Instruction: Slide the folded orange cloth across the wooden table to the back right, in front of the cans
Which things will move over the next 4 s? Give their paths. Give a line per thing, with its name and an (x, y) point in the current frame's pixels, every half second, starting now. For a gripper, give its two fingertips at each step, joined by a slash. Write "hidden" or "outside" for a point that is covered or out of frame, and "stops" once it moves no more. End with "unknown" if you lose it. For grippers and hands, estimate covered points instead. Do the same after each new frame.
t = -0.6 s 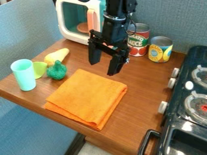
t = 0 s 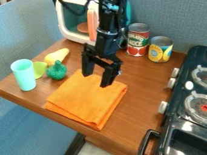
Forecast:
folded orange cloth: (87, 98) (87, 98) (87, 98) (100, 92) (114, 86) (125, 82) (129, 80) (132, 78) (132, 78)
black robot gripper: (87, 75)/(104, 86) (80, 86)/(97, 97) (72, 96)/(90, 108) (85, 92)/(102, 102) (98, 88)/(115, 97) (110, 84)/(127, 92) (114, 75)/(132, 82) (112, 59)/(130, 65) (96, 60)/(114, 67)

